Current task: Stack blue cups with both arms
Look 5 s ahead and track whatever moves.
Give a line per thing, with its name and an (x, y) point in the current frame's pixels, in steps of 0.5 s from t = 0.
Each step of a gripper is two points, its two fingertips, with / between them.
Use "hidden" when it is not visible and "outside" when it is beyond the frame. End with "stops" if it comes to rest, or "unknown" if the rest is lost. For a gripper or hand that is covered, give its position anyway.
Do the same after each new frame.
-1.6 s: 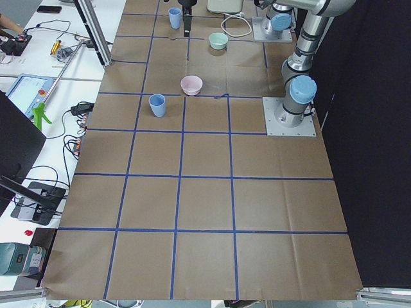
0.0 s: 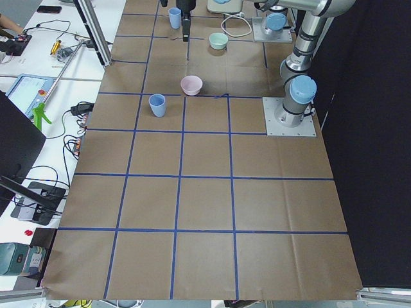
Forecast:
blue cup: (157, 105) (157, 105) (157, 105) (157, 105) (156, 104) (154, 101) (155, 90) (159, 66) (162, 58) (165, 57) (166, 56)
right gripper: (186, 42)/(186, 36) (171, 62)/(170, 56) (162, 80)/(161, 75) (157, 98)/(156, 92) (154, 104)/(154, 99) (153, 99)/(153, 96) (155, 86)/(155, 84) (159, 62)/(159, 60) (162, 55)/(162, 52) (165, 54)/(165, 51) (164, 52)/(166, 47)

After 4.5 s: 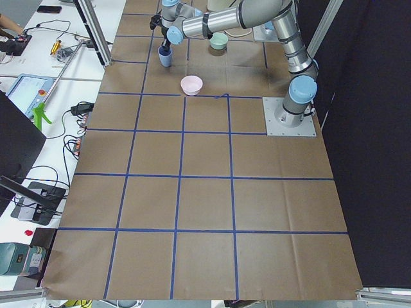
blue cup: hidden hidden hidden (161, 17) (162, 23) (163, 33) (165, 40) (166, 43) (166, 47) stops
right gripper: (165, 54)/(165, 51) (164, 52)/(166, 47) (173, 46)/(174, 41) (181, 40)/(182, 34) (186, 38)/(186, 32) (187, 40)/(187, 35) stops
left gripper: outside outside outside (162, 11)/(164, 9) (163, 16)/(165, 14) (165, 26)/(166, 24) (166, 34)/(167, 31) (167, 37)/(168, 34) (168, 40)/(170, 38) (165, 38)/(169, 32) (162, 36)/(168, 28)

